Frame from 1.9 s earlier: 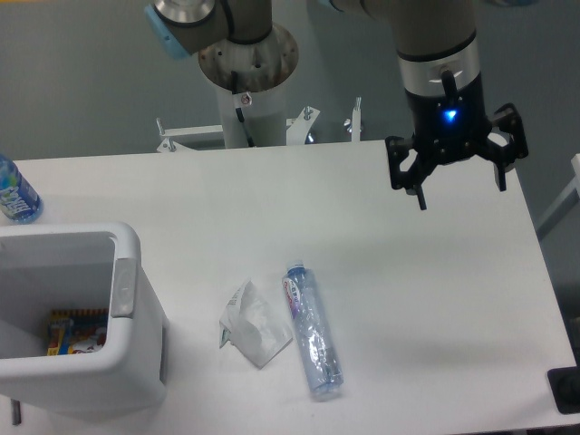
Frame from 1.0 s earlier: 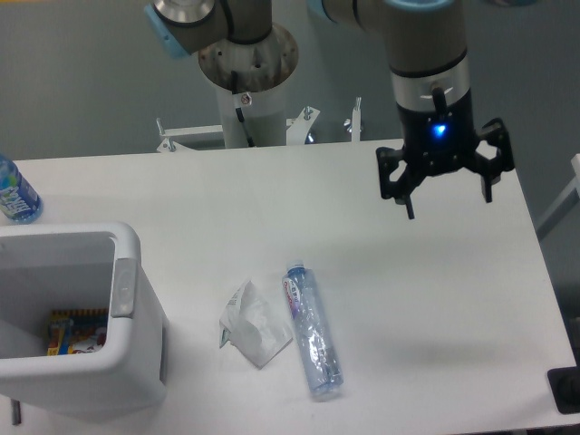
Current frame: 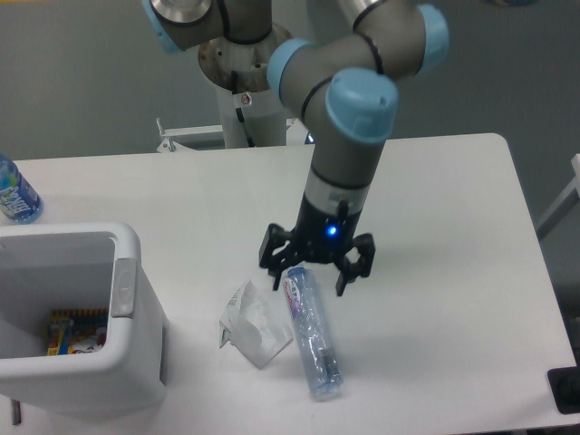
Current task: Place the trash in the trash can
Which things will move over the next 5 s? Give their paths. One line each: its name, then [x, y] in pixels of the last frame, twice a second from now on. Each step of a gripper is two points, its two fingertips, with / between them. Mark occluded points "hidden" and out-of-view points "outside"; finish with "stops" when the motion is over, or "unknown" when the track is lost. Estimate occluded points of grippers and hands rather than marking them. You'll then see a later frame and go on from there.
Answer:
crumpled white wrapper: [255, 326] [255, 326] [255, 326] [255, 326] [256, 328] [260, 336] [264, 352] [283, 372] [266, 337] [110, 309] [50, 297]
gripper: [332, 291]/[274, 285] [296, 327]/[242, 321] [287, 334]/[234, 331] [281, 337]/[232, 335] [256, 338]/[256, 338] [256, 343]/[256, 343] [257, 355]/[257, 355] [279, 365]/[279, 365] [261, 314]/[261, 314] [98, 277]/[98, 277] [4, 274]/[4, 274]

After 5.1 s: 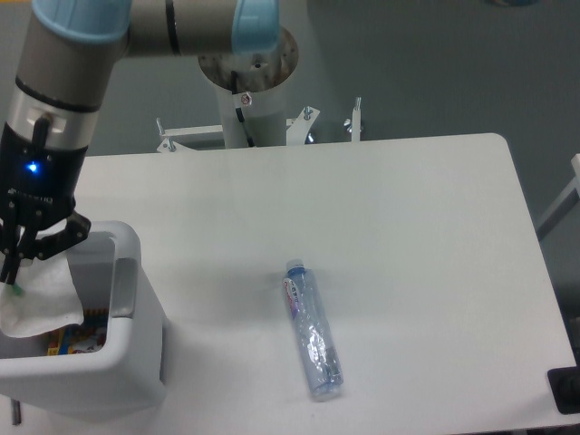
crumpled white wrapper: [37, 295] [56, 315] [70, 331] stops
gripper: [5, 275]/[5, 275] [41, 291]/outside [130, 300]/[59, 291] [308, 306]/[241, 314] [367, 299]/[305, 315] [352, 309]/[298, 323] [347, 343]/[295, 350] [353, 344]/[303, 352] [342, 341]/[292, 348] [337, 333]/[288, 339] [338, 329]/[290, 335]

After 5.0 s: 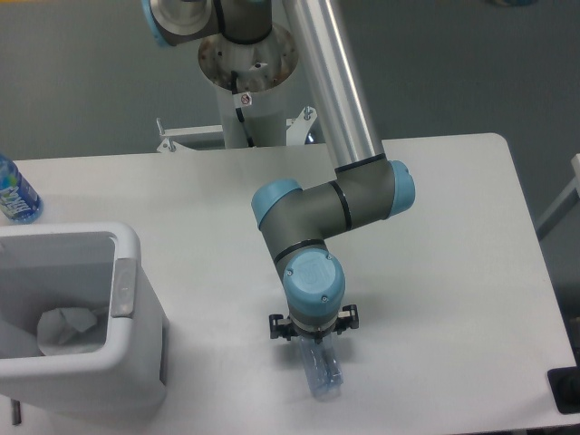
clear plastic bottle: [313, 332] [313, 332] [313, 332] [313, 332] [317, 336] [325, 342] [305, 342] [271, 338] [206, 333] [126, 328] [46, 323]
gripper: [338, 329]/[290, 335] [335, 330]/[293, 335] [331, 331]/[297, 335] [329, 331]/[299, 335] [330, 331]/[299, 334] [335, 334]/[302, 337] [358, 361]/[317, 366] [327, 337]/[273, 339] [164, 327]/[100, 318] [46, 324]/outside [50, 331]/outside

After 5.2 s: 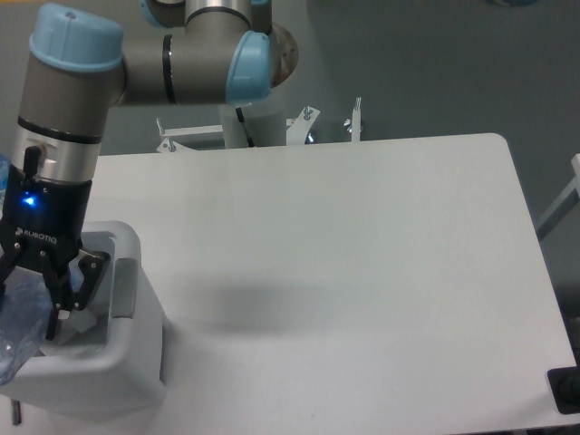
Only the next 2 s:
clear plastic bottle: [20, 321] [60, 322] [56, 330] [54, 337] [54, 337]
gripper: [49, 335]/outside [58, 312]/outside [175, 304]/[89, 295] [352, 259]/[271, 273] [397, 215]/[323, 222]

